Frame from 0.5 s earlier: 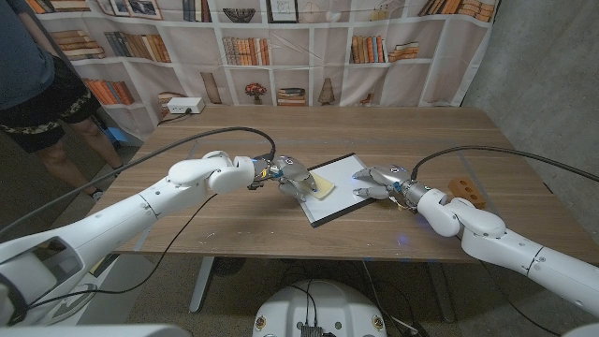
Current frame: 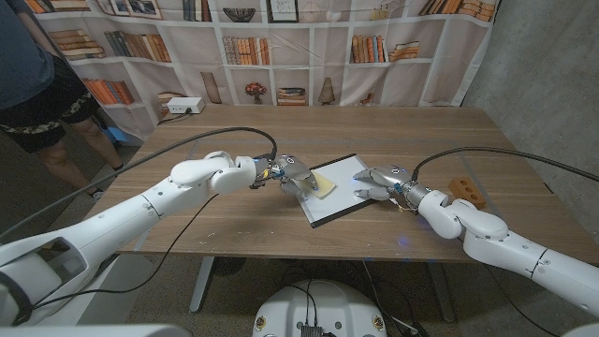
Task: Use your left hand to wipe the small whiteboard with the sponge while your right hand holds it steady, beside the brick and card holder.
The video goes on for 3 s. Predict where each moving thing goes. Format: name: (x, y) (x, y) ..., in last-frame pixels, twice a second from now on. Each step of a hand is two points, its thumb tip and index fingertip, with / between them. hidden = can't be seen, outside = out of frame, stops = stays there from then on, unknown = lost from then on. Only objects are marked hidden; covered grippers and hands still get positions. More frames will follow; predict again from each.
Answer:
yellow sponge: (319, 185) (326, 182) (333, 179) (332, 179) (328, 180) (324, 182) (321, 183)
left robot hand: (306, 199)/(317, 189) (314, 196)/(324, 186) (321, 193)/(331, 183) (318, 193)/(329, 183) (315, 194)/(325, 184) (312, 195)/(321, 185) (310, 196)/(319, 185)

